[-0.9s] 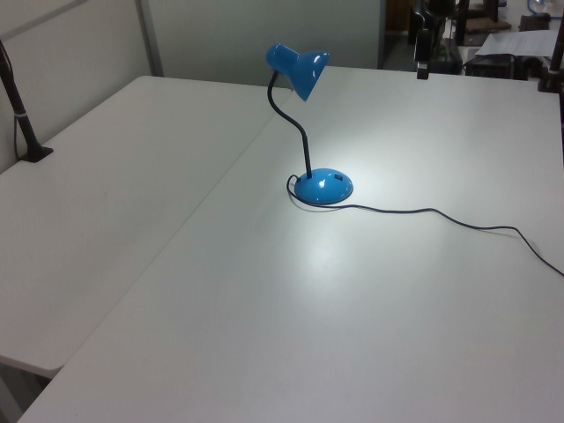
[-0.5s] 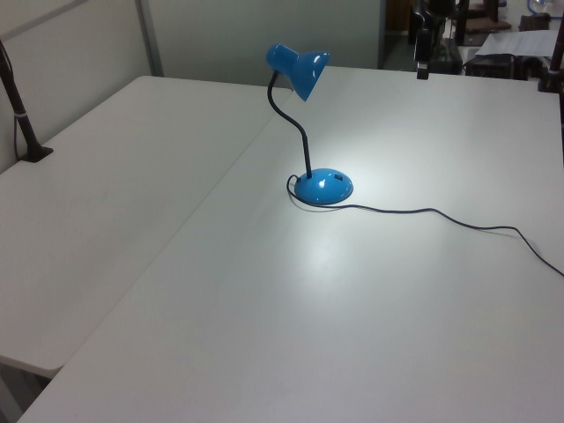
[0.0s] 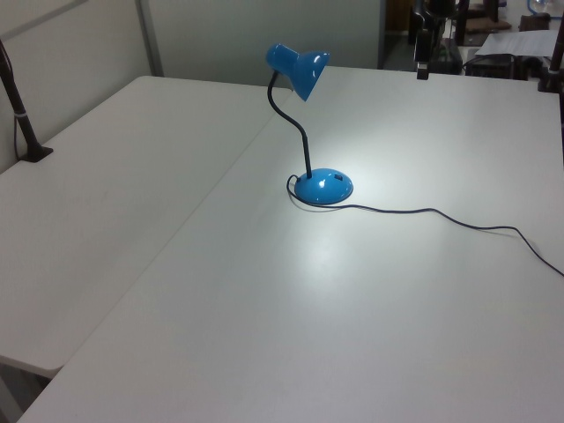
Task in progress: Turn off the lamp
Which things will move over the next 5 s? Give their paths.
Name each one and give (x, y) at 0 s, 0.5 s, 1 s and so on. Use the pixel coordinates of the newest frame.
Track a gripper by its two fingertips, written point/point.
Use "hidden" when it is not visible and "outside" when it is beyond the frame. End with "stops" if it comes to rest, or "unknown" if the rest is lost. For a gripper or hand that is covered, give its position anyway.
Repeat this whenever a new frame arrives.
gripper: (433, 59)/(423, 78) (432, 60)/(423, 79) (430, 71)/(426, 80) (427, 80)/(427, 80) (402, 108)/(402, 108) (370, 146)/(370, 147) (350, 172)/(350, 172) (342, 177)/(342, 177) stops

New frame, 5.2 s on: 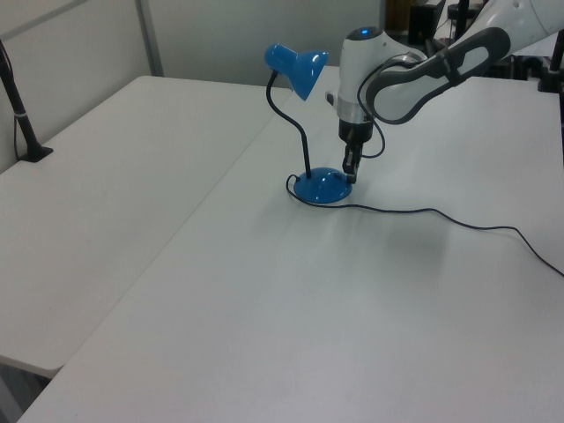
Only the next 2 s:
gripper: (351, 182)/(351, 182) (366, 175)/(366, 175) (380, 131)/(380, 131) (414, 87)/(414, 87) (422, 79)/(420, 84)

